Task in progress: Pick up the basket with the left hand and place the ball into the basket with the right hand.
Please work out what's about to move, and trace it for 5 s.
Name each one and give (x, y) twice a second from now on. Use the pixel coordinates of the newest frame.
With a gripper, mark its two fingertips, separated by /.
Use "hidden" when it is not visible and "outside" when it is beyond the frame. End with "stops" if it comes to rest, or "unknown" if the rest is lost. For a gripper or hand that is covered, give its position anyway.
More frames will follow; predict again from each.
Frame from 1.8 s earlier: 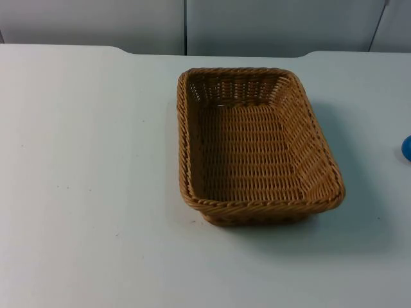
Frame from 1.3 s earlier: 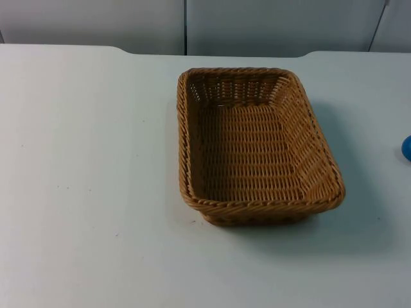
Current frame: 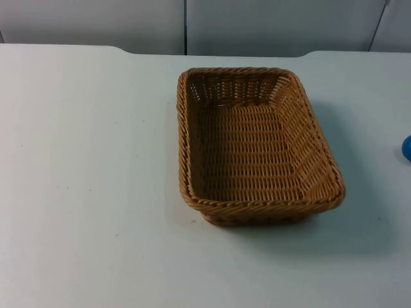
brown wicker basket: (257, 146) (257, 146) (257, 146) (259, 147) (262, 147) (265, 148) (261, 148) (240, 123) (228, 122) (222, 131) (222, 135)
left gripper: outside (61, 55)/(122, 25) (110, 83)/(170, 59) (155, 112)/(205, 95) (176, 129)/(209, 120) (196, 147)/(213, 144) (197, 147)/(209, 147) (166, 125)/(179, 123) (150, 124)/(165, 121) (146, 130)/(160, 128) (146, 132)/(160, 131)

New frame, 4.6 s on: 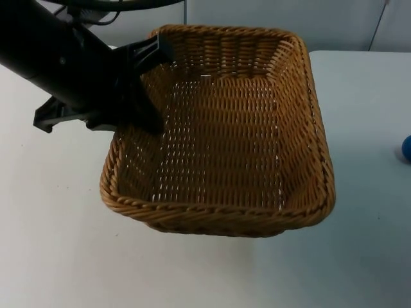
blue ball: (410, 148) (410, 148) (410, 148) (410, 148) (410, 148) (410, 148) (410, 148) hidden hidden hidden (320, 0)
right gripper: outside outside outside (409, 127)/(410, 132) (392, 140)/(410, 145) (397, 151)/(410, 152) (403, 151)/(410, 150) (406, 146)/(410, 146) outside outside (301, 0)/(334, 0)

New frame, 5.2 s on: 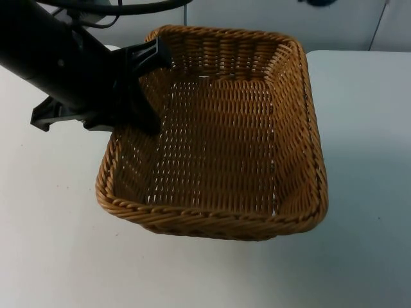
brown wicker basket: (215, 135) (214, 136) (214, 137) (214, 136) (213, 124) (217, 154) (234, 167) (248, 170) (254, 169) stops
blue ball: (320, 0) (287, 38) (254, 76) (228, 105) (220, 116) (228, 188) (242, 199) (250, 194) (251, 191) (253, 191) (256, 191)
left gripper: (143, 132)/(157, 132) (143, 133)/(157, 132) (142, 133)/(156, 132) (142, 133)/(156, 133) (140, 127)/(154, 125) (147, 158)/(161, 155) (166, 169)/(179, 167) (178, 175)/(197, 170) (178, 182)/(211, 169) (128, 126)/(172, 112) (78, 70)/(134, 56)
right gripper: (301, 0)/(334, 0) (265, 36)/(300, 43) (229, 72)/(266, 85) (201, 105)/(241, 101) (216, 35)/(246, 16) (236, 12)/(247, 0) (240, 11)/(248, 0) (241, 12)/(249, 0) (242, 13)/(250, 0) outside outside

